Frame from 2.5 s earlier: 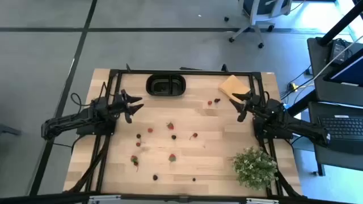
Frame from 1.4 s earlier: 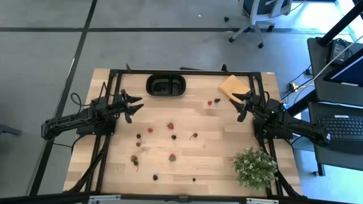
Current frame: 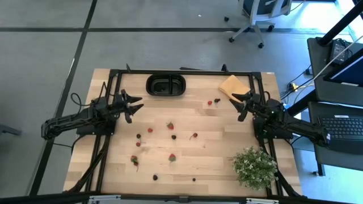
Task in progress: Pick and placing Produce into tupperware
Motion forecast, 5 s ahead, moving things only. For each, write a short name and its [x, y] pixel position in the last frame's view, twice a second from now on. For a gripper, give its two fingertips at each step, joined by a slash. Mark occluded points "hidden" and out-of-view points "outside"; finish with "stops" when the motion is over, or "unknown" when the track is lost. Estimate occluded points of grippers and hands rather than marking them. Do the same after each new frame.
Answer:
robot's right gripper: [229, 99]/[232, 94] [230, 99]/[232, 94] [229, 100]/[232, 93] [230, 100]/[232, 94] [237, 91]/[240, 82] [218, 86]/[225, 78] [205, 99]/[211, 90] [207, 104]/[211, 95] [207, 107]/[211, 98] [207, 107]/[211, 99] [209, 108]/[212, 102]

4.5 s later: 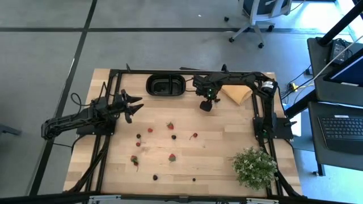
robot's right gripper: [207, 107]/[211, 99] [209, 108]/[212, 102] [210, 107]/[212, 103] [203, 102]/[205, 98] [178, 80]/[180, 77] [174, 81]/[176, 79] [176, 87]/[178, 84] [176, 88]/[178, 84] [176, 89]/[179, 84] [176, 99]/[179, 92] [166, 123]/[165, 115]

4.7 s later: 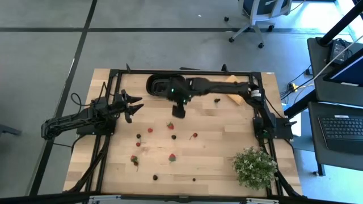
red strawberry: [170, 126] [170, 126] [170, 126] [170, 127] [171, 128] [170, 127] [170, 127] hidden [159, 72] [160, 81] hidden
robot's right gripper: [173, 110]/[174, 103] [165, 127]/[165, 119] [170, 129]/[171, 121] [170, 131]/[171, 124] [170, 132]/[171, 125] [170, 131]/[171, 126] [165, 121]/[165, 117] [162, 83]/[164, 79] [157, 76]/[160, 72] [159, 86]/[161, 83] [160, 88]/[163, 85]

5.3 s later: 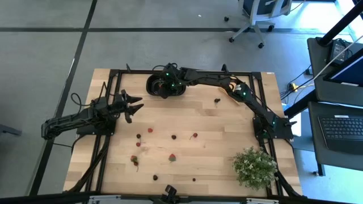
dark red cherry: [195, 135] [195, 135] [195, 135] [195, 135] [195, 135] [195, 135] [195, 135] hidden hidden hidden [156, 70]
robot's right gripper: [160, 88]/[163, 85] [160, 89]/[163, 85] [159, 89]/[163, 84] [183, 107]/[184, 99] [193, 121]/[192, 113] [194, 137]/[193, 129] [196, 140]/[194, 133] [194, 139]/[193, 133] [194, 138]/[194, 134] [176, 117]/[176, 113] [156, 71]/[158, 67]

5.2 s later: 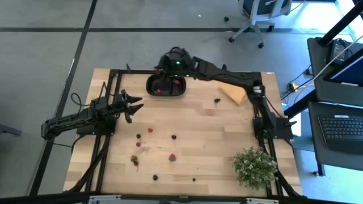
dark red cherry: [156, 70] hidden hidden hidden hidden hidden hidden hidden [164, 92] stops
robot's right gripper: [153, 71]/[155, 68] [158, 84]/[159, 81] [162, 87]/[163, 84] [163, 88]/[165, 86] [163, 88]/[165, 86] [163, 89]/[165, 85] [165, 92]/[167, 87] [152, 122]/[152, 116] [149, 131]/[147, 123] [151, 136]/[150, 126] [150, 135]/[150, 129]

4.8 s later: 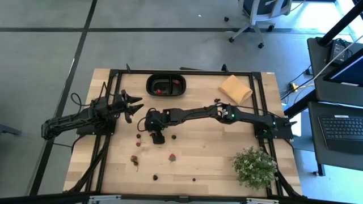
robot's right gripper: [150, 136]/[150, 128] [150, 134]/[150, 130] [152, 118]/[152, 115] [167, 86]/[169, 83] [173, 87]/[174, 85] [174, 88]/[175, 86] [173, 89]/[176, 86] [174, 89]/[176, 86] [177, 88]/[179, 84] [192, 81]/[194, 76] [199, 65]/[202, 61]

